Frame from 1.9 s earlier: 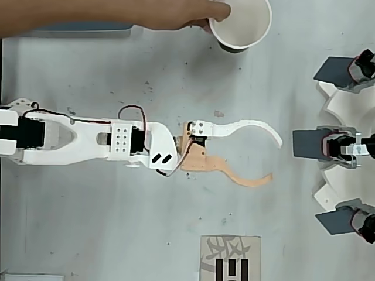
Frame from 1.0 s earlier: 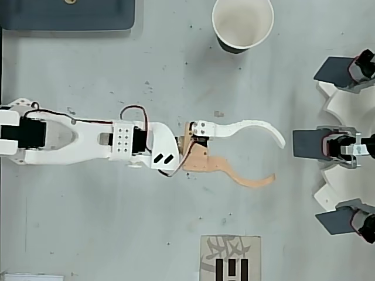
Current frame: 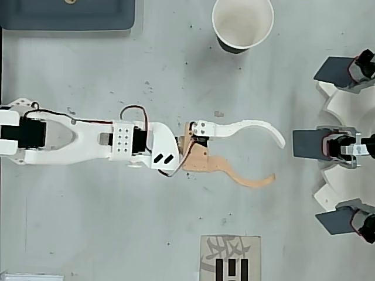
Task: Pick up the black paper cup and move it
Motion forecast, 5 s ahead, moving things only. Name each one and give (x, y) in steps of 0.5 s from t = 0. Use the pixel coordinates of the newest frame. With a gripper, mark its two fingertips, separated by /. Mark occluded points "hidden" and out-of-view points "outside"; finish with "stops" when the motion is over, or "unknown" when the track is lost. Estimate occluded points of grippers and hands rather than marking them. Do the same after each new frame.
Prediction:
gripper: (259, 155)/(259, 146) (259, 155)/(259, 146) (259, 155)/(259, 146) (259, 155)/(259, 146) (259, 155)/(259, 146) (259, 155)/(259, 146) (246, 154)/(247, 146) (218, 152)/(219, 141) (187, 149)/(188, 129) (175, 122)/(172, 86) (171, 98)/(160, 49)

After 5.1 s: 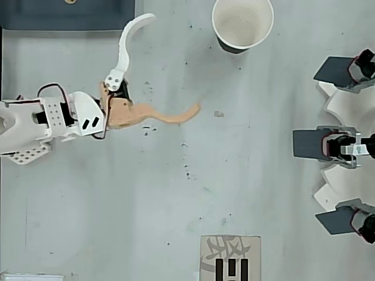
black paper cup with white interior: (243, 23) (243, 23) (243, 23) (243, 23) (243, 23) (243, 23) (243, 23) (244, 24) (239, 30) (226, 46) (213, 62)
gripper: (174, 93)/(161, 44) (203, 72)/(187, 22) (226, 59)/(209, 10) (243, 53)/(226, 5) (253, 36)/outside (252, 35)/outside (253, 35)/(241, 6) (250, 35)/(240, 11) (248, 37)/(242, 23) (239, 38)/(236, 29) (221, 63)/(218, 54)

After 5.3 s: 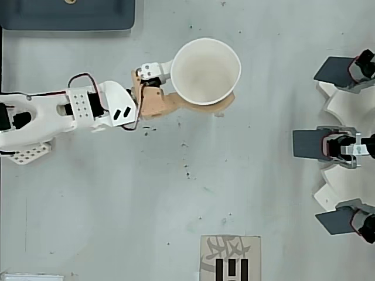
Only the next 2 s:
black paper cup with white interior: (206, 72) (197, 100) (193, 133) (211, 141) (226, 148)
gripper: (212, 79)/(209, 70) (204, 107)/(202, 97) (198, 140)/(198, 130) (208, 148)/(208, 139) (233, 153)/(234, 143)

